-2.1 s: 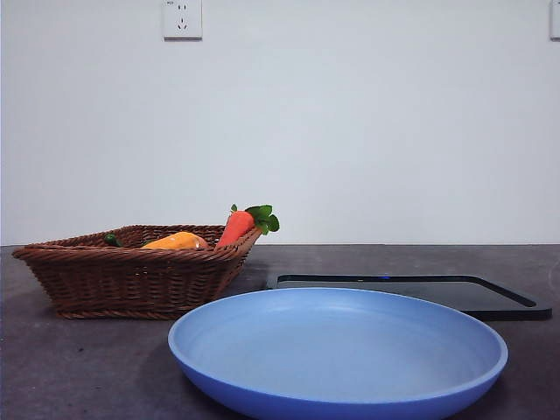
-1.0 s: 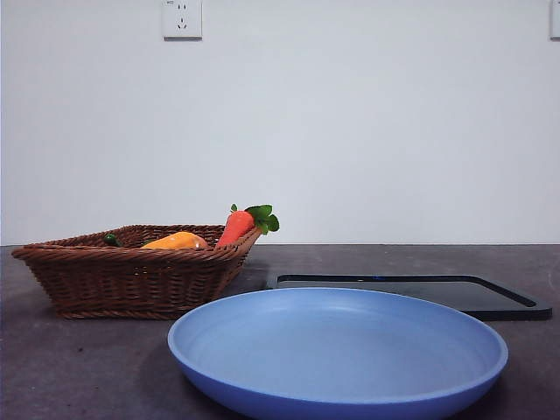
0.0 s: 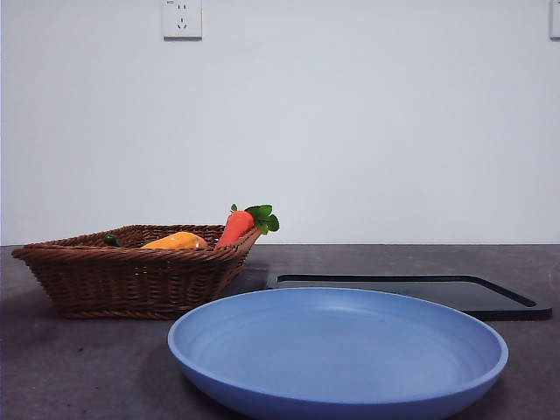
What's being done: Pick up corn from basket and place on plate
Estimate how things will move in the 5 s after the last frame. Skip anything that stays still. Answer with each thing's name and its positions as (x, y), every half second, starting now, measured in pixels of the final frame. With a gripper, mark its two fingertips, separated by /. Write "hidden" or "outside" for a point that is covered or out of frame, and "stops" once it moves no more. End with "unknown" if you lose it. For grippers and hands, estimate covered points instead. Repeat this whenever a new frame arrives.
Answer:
blue plate: (338, 354) (338, 354) (338, 354) (333, 354) (337, 318) (352, 135) (392, 62) (401, 67) (401, 67) (404, 124) (357, 200)
orange-yellow corn cob: (174, 246) (174, 246) (174, 246) (174, 246) (174, 246) (174, 246) (174, 246) (172, 246) (173, 249) (170, 174) (231, 116)
left gripper: outside (0, 86)/(17, 62) (0, 86)/(17, 62) (0, 85)/(18, 61) (0, 82)/(41, 57) (83, 119)/(138, 98) (140, 227)/(190, 226) (154, 245)/(201, 246) (158, 249)/(193, 251) (155, 172)/(199, 178) (209, 115)/(270, 114)
right gripper: outside (483, 137)/(519, 171) (441, 248)/(480, 275) (428, 315)/(447, 326) (430, 285)/(441, 292) (448, 129)/(457, 137) (498, 53)/(507, 61) (506, 57)/(514, 65) (506, 57)/(514, 66) (504, 103)/(512, 111) (450, 180)/(457, 185)

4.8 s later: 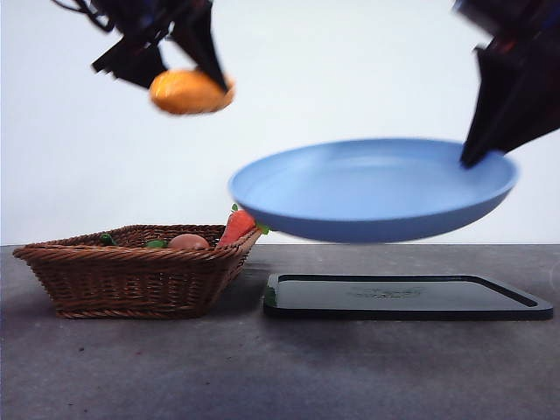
blue plate: (373, 190) (331, 216) (337, 217) (345, 218) (370, 243) (377, 277) stops
orange-yellow corn cob: (191, 92) (298, 156) (298, 194) (305, 193) (339, 226) (349, 261) stops
left gripper: (168, 92)/(227, 90) (279, 154)/(343, 155) (296, 182)/(354, 191) (299, 120)/(351, 96) outside outside outside outside outside outside outside
right gripper: (465, 165)/(473, 171) (424, 205)/(432, 209) (431, 206)/(439, 210) (437, 206)/(445, 211) (449, 237)/(457, 241) (452, 274)/(460, 278) (449, 263)/(482, 280) (482, 138)/(516, 158) outside outside outside

